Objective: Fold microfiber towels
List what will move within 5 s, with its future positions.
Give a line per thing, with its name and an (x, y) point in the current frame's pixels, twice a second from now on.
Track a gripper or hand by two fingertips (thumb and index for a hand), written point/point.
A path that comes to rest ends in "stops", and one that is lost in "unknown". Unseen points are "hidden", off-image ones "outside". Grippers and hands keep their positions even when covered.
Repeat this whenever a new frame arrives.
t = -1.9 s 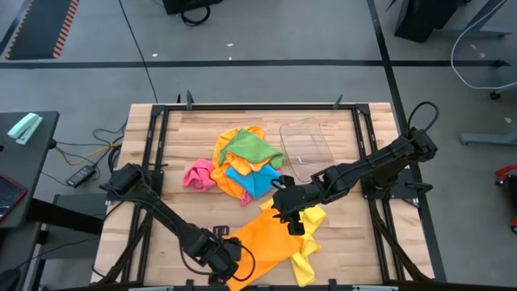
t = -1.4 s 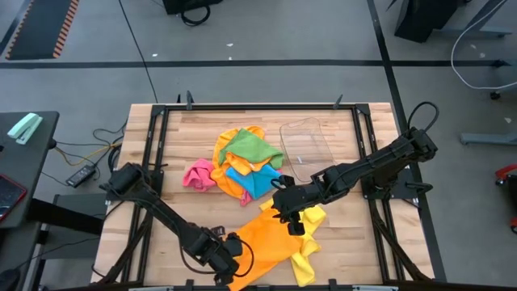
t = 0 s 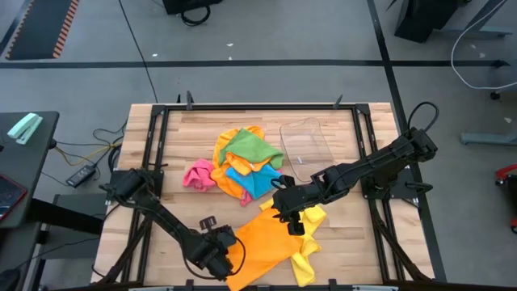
hand on the left: outside outside outside outside outside outside outside outside outside (414, 117)/(419, 126) (362, 68)/(368, 74)
robot's left gripper: (221, 237)/(224, 244) (215, 238)/(217, 244) (224, 250)/(226, 257) (231, 244)/(233, 249) (232, 242)/(233, 247) (231, 243)/(233, 248) (232, 243)/(233, 248) (248, 225)/(250, 231) (264, 200)/(267, 210) (274, 209)/(275, 217) (272, 213)/(272, 221)
robot's right gripper: (274, 217)/(272, 208) (275, 219)/(273, 210) (282, 228)/(280, 220) (283, 224)/(284, 217) (276, 219)/(280, 211) (272, 221)/(275, 215) (272, 216)/(272, 216) (275, 210)/(275, 210) (276, 216)/(276, 216) stops

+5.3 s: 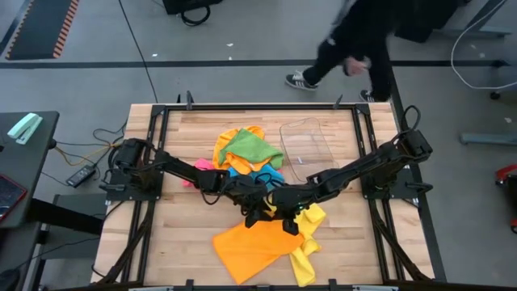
orange microfiber towel: (256, 243) (255, 243) (255, 242) (255, 242) (256, 240) (261, 233) (267, 220) (267, 212) (262, 217) (256, 223) (252, 227)
hand on the left: (349, 70)/(355, 74) (235, 18)/(242, 24) (189, 13)/(196, 18) (118, 9)/(126, 14) (57, 5)/(64, 9) (18, 2)/(25, 4) outside outside outside outside outside
robot's left gripper: (272, 214)/(272, 221) (273, 215)/(273, 216) (272, 214)/(272, 214) (273, 209)/(273, 209) (272, 209)/(272, 210) (273, 207)/(273, 208) (276, 185)/(276, 185) (274, 185)/(274, 185) (263, 189)/(263, 190) (251, 206)/(251, 207) (246, 213)/(245, 214)
robot's right gripper: (272, 219)/(272, 218) (273, 216)/(273, 214) (286, 224)/(287, 216) (296, 236)/(297, 232) (298, 230)/(298, 229) (300, 221)/(300, 221) (305, 201)/(305, 201) (301, 198)/(302, 198) (287, 211)/(287, 211) (279, 219)/(279, 219) (272, 237)/(272, 236)

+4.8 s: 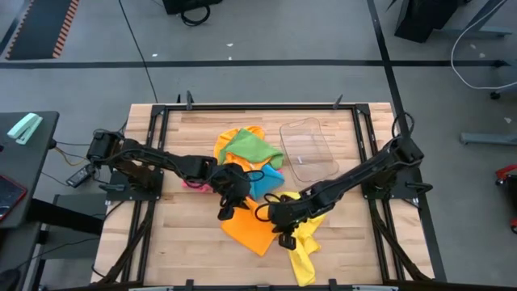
robot's left gripper: (249, 209)/(249, 209) (240, 221)/(240, 221) (238, 224)/(237, 225) (234, 227)/(232, 234) (237, 222)/(236, 231) (244, 209)/(244, 215) (247, 209)/(247, 214) (253, 200)/(252, 210) (247, 207)/(244, 214) (243, 206)/(242, 213) (239, 205)/(238, 214)
robot's right gripper: (273, 233)/(273, 233) (268, 241)/(268, 241) (267, 243)/(267, 242) (270, 250)/(269, 243) (267, 236)/(267, 227) (275, 225)/(277, 217) (278, 223)/(279, 215) (276, 225)/(279, 217) stops

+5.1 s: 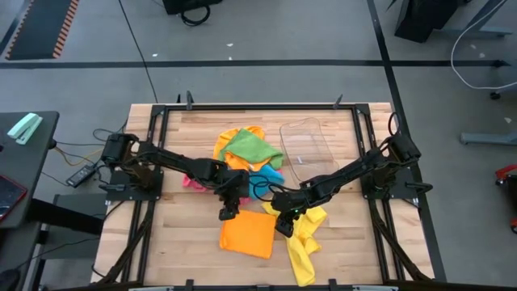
orange microfiber towel: (248, 234) (249, 235) (248, 237) (245, 242) (244, 244) (244, 244) (244, 244) (244, 244) (244, 245) (245, 246) (243, 233)
robot's left gripper: (239, 204)/(238, 213) (232, 212)/(231, 222) (229, 223)/(229, 225) (220, 235)/(222, 243) (225, 227)/(228, 238) (219, 222)/(220, 229) (215, 225)/(216, 232) (219, 227)/(223, 236) (222, 230)/(226, 237) (227, 237)/(227, 237) (230, 226)/(230, 227)
robot's right gripper: (276, 229)/(279, 220) (275, 229)/(278, 221) (265, 220)/(268, 211) (264, 219)/(264, 209) (258, 222)/(259, 212) (254, 224)/(254, 214) (253, 216)/(253, 206) (256, 223)/(255, 212) (260, 224)/(259, 215) (260, 223)/(260, 222) (259, 210)/(259, 209)

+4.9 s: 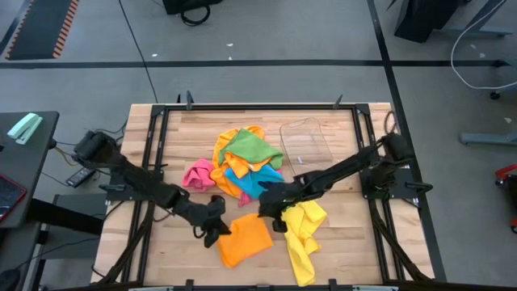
orange microfiber towel: (244, 239) (240, 201) (248, 205) (259, 227) (262, 238) (260, 239) (256, 238) (253, 238) stops
robot's left gripper: (231, 231)/(231, 232) (229, 191)/(229, 192) (236, 228)/(236, 229) (250, 254)/(250, 255) (251, 268)/(248, 278) (242, 246)/(241, 255) (260, 230)/(256, 237) (243, 235)/(246, 239) (244, 240)/(248, 244) (234, 247)/(228, 259) (237, 248)/(229, 258)
robot's right gripper: (259, 214)/(258, 214) (259, 186)/(259, 185) (268, 213)/(267, 212) (285, 232)/(284, 231) (309, 244)/(305, 240) (288, 241)/(285, 232) (294, 247)/(292, 239) (293, 244)/(292, 236) (292, 242)/(290, 234) stops

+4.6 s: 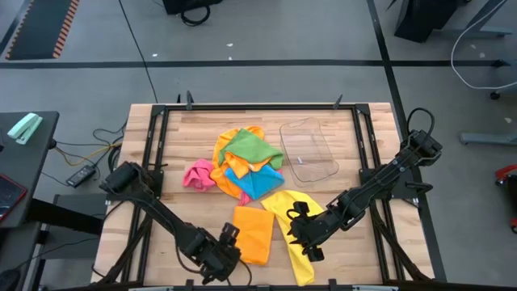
orange microfiber towel: (252, 235) (251, 237) (251, 239) (250, 241) (250, 241) (251, 241) (252, 241) (253, 237) (254, 236) (255, 240) (258, 247)
robot's left gripper: (235, 247)/(228, 260) (237, 249)/(230, 259) (237, 253)/(236, 254) (242, 260)/(242, 260) (245, 261)/(245, 265) (248, 257)/(245, 268) (248, 257)/(248, 258) (254, 257)/(254, 258) (256, 255)/(256, 256) (256, 255)/(256, 256) (248, 250)/(249, 259)
robot's right gripper: (290, 243)/(288, 235) (289, 242)/(287, 233) (277, 250)/(274, 241) (267, 263)/(263, 250) (271, 266)/(266, 253) (270, 265)/(266, 251) (271, 266)/(265, 253) (272, 266)/(267, 254) (268, 258)/(264, 246) (262, 254)/(259, 245) (266, 262)/(266, 261)

